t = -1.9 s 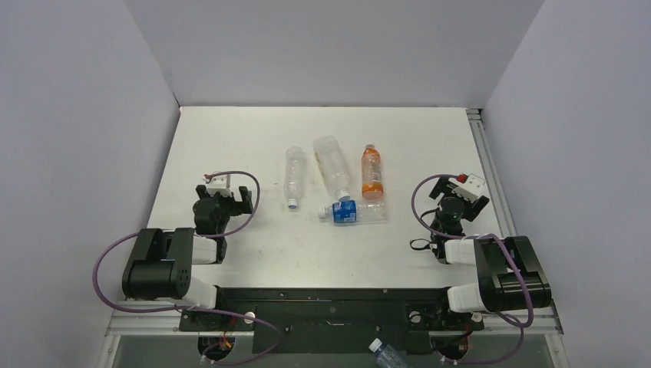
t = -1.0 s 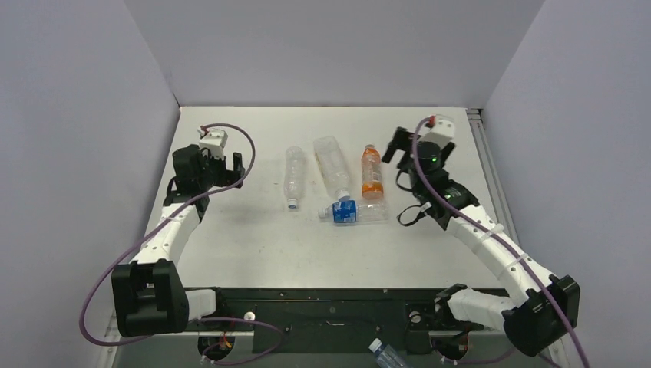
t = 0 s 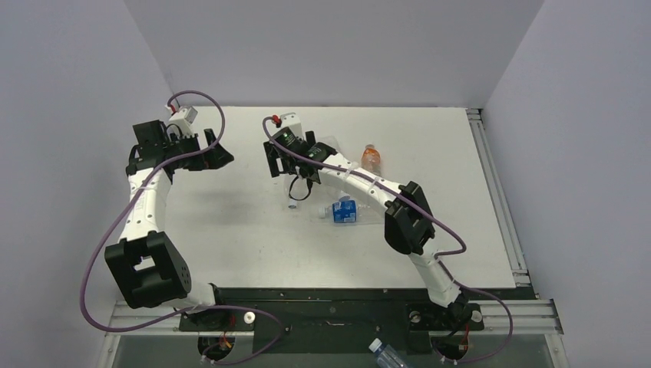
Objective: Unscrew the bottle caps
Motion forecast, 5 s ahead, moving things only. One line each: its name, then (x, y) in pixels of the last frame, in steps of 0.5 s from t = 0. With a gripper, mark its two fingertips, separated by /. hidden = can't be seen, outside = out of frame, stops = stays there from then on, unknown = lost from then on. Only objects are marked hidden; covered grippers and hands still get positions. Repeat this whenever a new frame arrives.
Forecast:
clear plastic bottle with blue-and-white cap: (294, 177) (294, 177) (295, 179) (289, 147) (277, 189) (268, 209) (266, 197) (272, 169) (272, 167) (270, 164) (266, 176)
left gripper: (209, 129)/(233, 159) (210, 132)/(234, 162) (211, 134)/(237, 164) (242, 154)/(253, 194) (268, 170)/(266, 202) (266, 177)/(259, 210) (267, 177)/(258, 207) (262, 157)/(272, 186) (260, 159)/(275, 183) (259, 157)/(280, 177) (269, 142)/(294, 176)
right gripper: (273, 176)/(313, 166) (277, 180)/(309, 173) (281, 186)/(307, 179) (283, 151)/(302, 147) (272, 199)/(294, 190) (262, 215)/(286, 207) (266, 198)/(291, 196) (289, 157)/(311, 177) (284, 141)/(304, 163) (280, 136)/(297, 156) (274, 146)/(291, 168)

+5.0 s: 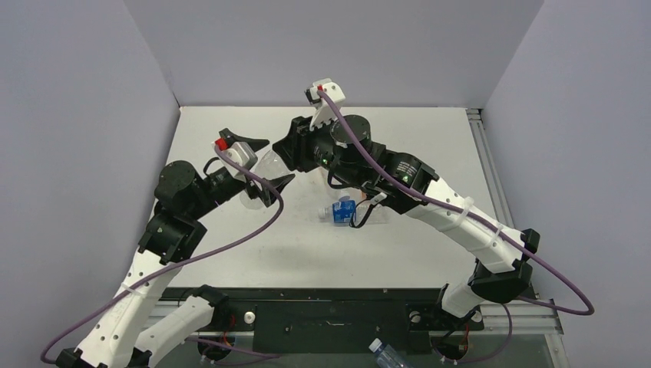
clear plastic bottle with blue-and-white cap: (265, 177) (274, 181) (282, 186) (280, 178) (276, 167) (276, 169) (276, 169) (277, 171) (279, 174) (281, 178) (284, 188)
left gripper: (270, 141)/(295, 176) (277, 145)/(300, 175) (284, 148)/(305, 175) (282, 143)/(302, 168) (277, 136)/(297, 160) (276, 137)/(297, 160) (276, 137)/(296, 160) (278, 139)/(299, 162) (280, 141)/(301, 164) (283, 144)/(304, 167) (285, 151)/(305, 180)
right gripper: (274, 146)/(291, 169) (274, 143)/(290, 160) (274, 139)/(289, 150) (277, 136)/(295, 156) (282, 133)/(302, 166) (264, 126)/(286, 156) (265, 129)/(287, 155) (265, 126)/(285, 151) (265, 126)/(284, 148) (269, 130)/(285, 145) (273, 136)/(282, 148)

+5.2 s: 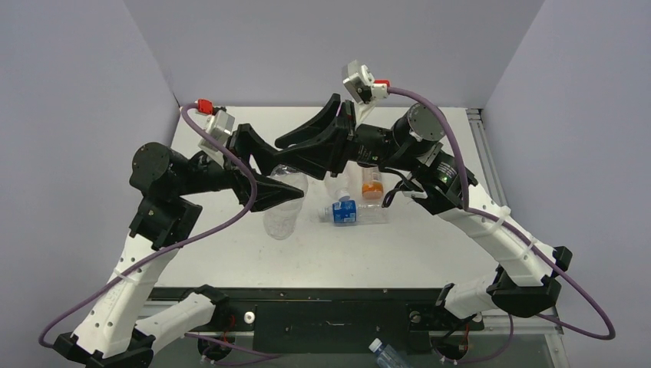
clear plastic bottle with blue-and-white cap: (286, 198) (281, 168) (275, 162) (277, 166) (282, 174) (288, 192) (286, 195) (281, 174) (279, 164) stops
left gripper: (286, 160)/(304, 194) (282, 135)/(303, 161) (275, 130)/(295, 155) (278, 133)/(301, 155) (281, 139)/(304, 164) (286, 153)/(307, 186) (285, 157)/(306, 193) (283, 142)/(305, 171) (282, 135)/(304, 160) stops
right gripper: (276, 142)/(277, 156) (279, 128)/(306, 161) (268, 126)/(292, 155) (267, 124)/(288, 148) (272, 125)/(284, 143) (276, 134)/(277, 148) (275, 144)/(281, 163) (275, 133)/(293, 159) (275, 128)/(298, 156) (269, 128)/(292, 154) (264, 127)/(288, 152)

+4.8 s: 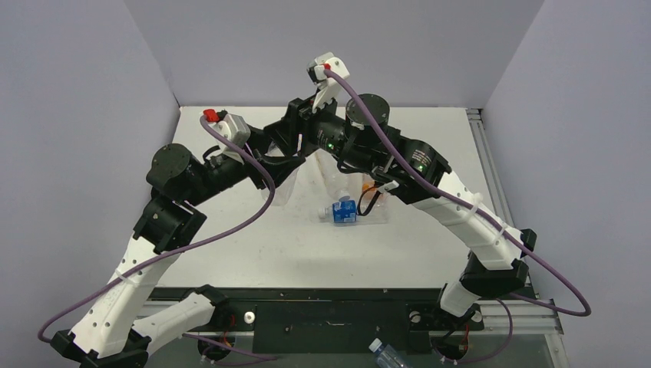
clear plastic bottle with blue-and-white cap: (281, 166) (282, 167) (283, 167) (288, 176) (290, 192) (290, 185) (285, 164) (284, 163) (285, 164) (290, 190) (290, 181)
left gripper: (282, 135)/(305, 159) (283, 136)/(306, 160) (283, 135)/(306, 159) (287, 141)/(310, 167) (286, 152)/(308, 190) (288, 146)/(309, 183) (286, 134)/(309, 161) (285, 132)/(308, 159) (285, 133)/(308, 159) (287, 150)/(309, 185) (288, 143)/(311, 174)
right gripper: (264, 128)/(288, 153) (264, 124)/(287, 149) (266, 121)/(288, 146) (276, 121)/(277, 136) (274, 134)/(272, 152) (285, 120)/(281, 153) (276, 123)/(303, 156) (271, 124)/(298, 154) (270, 124)/(296, 153) (275, 135)/(276, 151) (276, 128)/(291, 153)

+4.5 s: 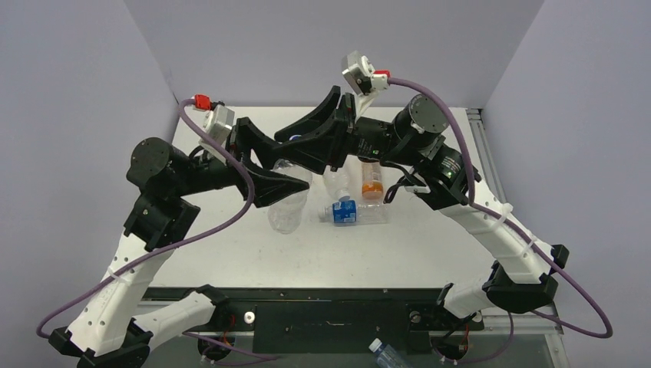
clear plastic bottle with blue-and-white cap: (290, 190) (290, 181) (290, 172) (288, 168) (290, 174) (291, 177) (291, 175) (290, 173) (289, 171) (288, 168) (291, 180)
left gripper: (287, 150)/(309, 186) (288, 143)/(311, 175) (289, 136)/(313, 164) (288, 132)/(313, 158) (289, 138)/(314, 167) (290, 142)/(315, 173) (289, 142)/(314, 173) (289, 142)/(312, 173) (287, 140)/(310, 170) (285, 137)/(308, 166) (285, 146)/(310, 181)
right gripper: (275, 135)/(275, 150) (276, 128)/(290, 153) (277, 121)/(305, 156) (277, 122)/(304, 153) (286, 125)/(289, 144) (290, 126)/(288, 144) (287, 125)/(298, 152) (284, 125)/(307, 160) (281, 128)/(306, 162) (277, 131)/(302, 162) (277, 144)/(291, 169)

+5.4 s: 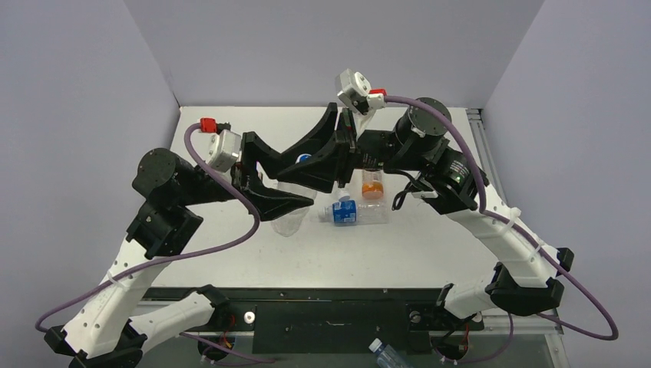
clear plastic bottle with blue-and-white cap: (294, 197) (292, 187) (288, 174) (286, 167) (285, 167) (287, 170) (288, 173) (288, 202) (290, 202) (290, 196) (288, 182)
left gripper: (287, 161)/(314, 202) (294, 159)/(313, 195) (293, 147)/(307, 181) (290, 139)/(305, 171) (287, 138)/(306, 169) (288, 139)/(309, 168) (288, 139)/(311, 168) (289, 167)/(304, 211) (293, 171)/(304, 215) (294, 167)/(305, 209) (285, 150)/(305, 190)
right gripper: (279, 159)/(279, 177) (342, 115)/(320, 141) (331, 115)/(301, 142) (295, 128)/(297, 158) (280, 131)/(303, 163) (280, 130)/(303, 162) (279, 128)/(301, 158) (283, 159)/(288, 182) (332, 140)/(326, 177) (365, 127)/(352, 176) (337, 149)/(326, 195)

